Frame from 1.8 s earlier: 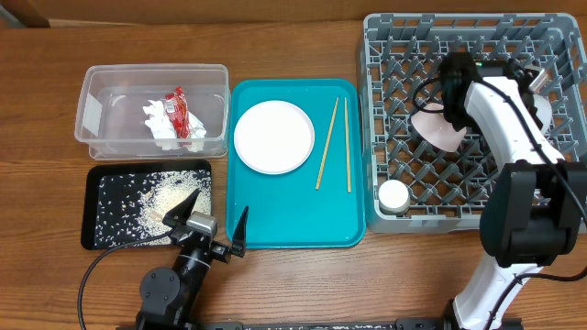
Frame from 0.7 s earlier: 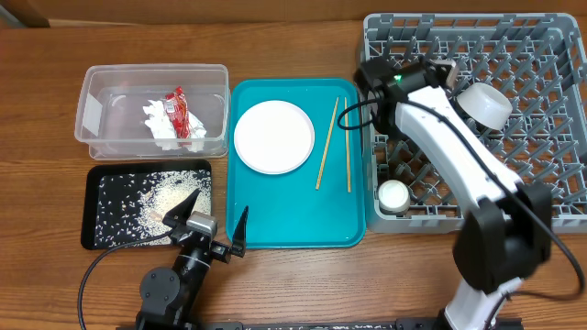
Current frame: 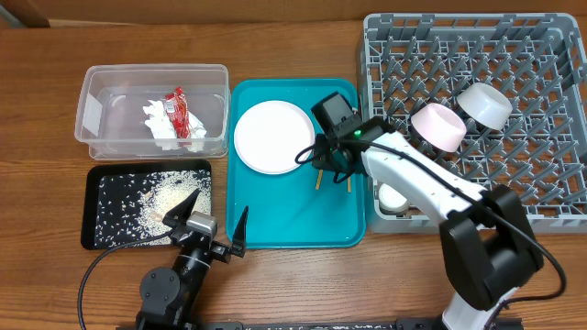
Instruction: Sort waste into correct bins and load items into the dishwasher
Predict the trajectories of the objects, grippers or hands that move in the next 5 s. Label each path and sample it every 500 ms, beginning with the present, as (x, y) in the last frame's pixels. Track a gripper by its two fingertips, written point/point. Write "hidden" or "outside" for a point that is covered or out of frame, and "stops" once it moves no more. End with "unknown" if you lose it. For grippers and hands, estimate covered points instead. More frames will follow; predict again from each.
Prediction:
wooden chopstick: (327, 143) (327, 147) (349, 124) (370, 102) (385, 105) (385, 113) stops
wooden chopstick: (348, 145) (348, 145) (348, 145) (348, 145) (348, 145) (348, 145) (345, 147) (347, 119) (358, 103) (371, 109) (381, 114)
robot's right gripper: (322, 159)/(335, 162) (326, 174)/(326, 175) (341, 140)/(342, 140) (383, 123)/(384, 123) (372, 130)/(395, 129) (321, 143)/(343, 139) (342, 157)/(350, 156) (341, 155)/(341, 155) (390, 104)/(391, 104) (329, 118)/(351, 116) (306, 152)/(322, 156)

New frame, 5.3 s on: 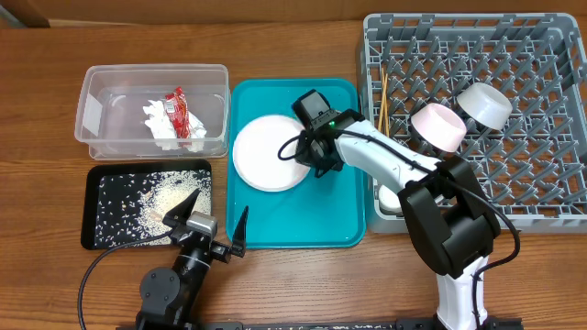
pale pink plate: (272, 153) (309, 104) (408, 32) (430, 48) (440, 54) (440, 54) (440, 54) (440, 54) (438, 50) (432, 46) (432, 49)
robot's right gripper: (313, 159)/(314, 159) (363, 91)/(364, 91) (455, 61)/(455, 61) (453, 67)/(459, 68) (392, 83)/(411, 80) (433, 60)/(463, 66) (441, 80)/(457, 94) (442, 84)/(457, 101) (449, 89)/(449, 89) (492, 63)/(492, 63) (470, 67)/(470, 67)

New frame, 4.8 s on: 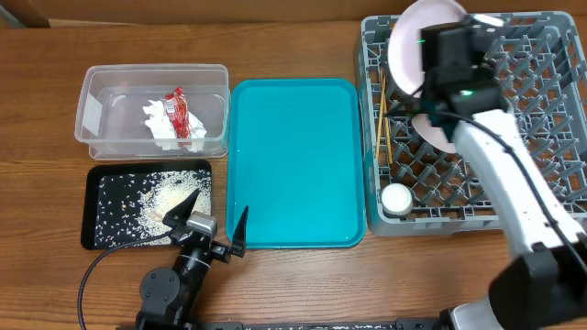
pale pink plate: (428, 47) (433, 55) (422, 67) (418, 72) stops
robot's right gripper: (472, 67)/(472, 67) (463, 73)/(465, 74) (401, 77)/(428, 78) (345, 102)/(385, 97) (338, 145)/(386, 134) (424, 116)/(490, 93) (421, 182)/(475, 171) (413, 190)/(462, 179) stops

